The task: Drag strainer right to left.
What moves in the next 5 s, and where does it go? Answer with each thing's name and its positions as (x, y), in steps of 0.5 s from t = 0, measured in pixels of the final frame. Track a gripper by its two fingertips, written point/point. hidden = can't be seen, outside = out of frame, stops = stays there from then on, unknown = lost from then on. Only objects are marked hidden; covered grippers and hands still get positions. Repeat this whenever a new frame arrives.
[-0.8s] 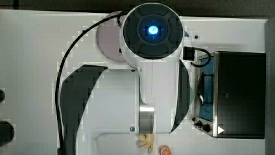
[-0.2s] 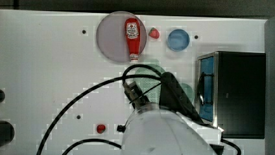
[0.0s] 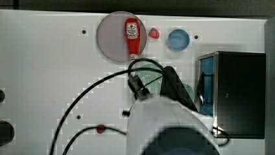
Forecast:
green oval strainer: (150, 90) (150, 90) (150, 90) (149, 91) (144, 91) (129, 90) (105, 92) (86, 93) (74, 91) (62, 92) (55, 93)
gripper: (154, 117)/(138, 87) (149, 106)/(144, 86) (140, 110)/(137, 91) (136, 101)/(133, 84) (130, 102)/(129, 85) (113, 99)/(111, 82) (96, 104)/(94, 87) (83, 102)/(82, 85) (69, 101)/(69, 83) (52, 103)/(52, 86) (41, 101)/(41, 83)

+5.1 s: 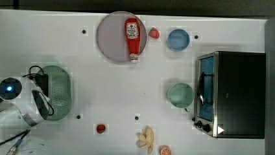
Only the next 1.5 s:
gripper: (40, 102)/(40, 84) (55, 109)/(50, 92) (95, 81)/(78, 58) (231, 103)/(219, 70)

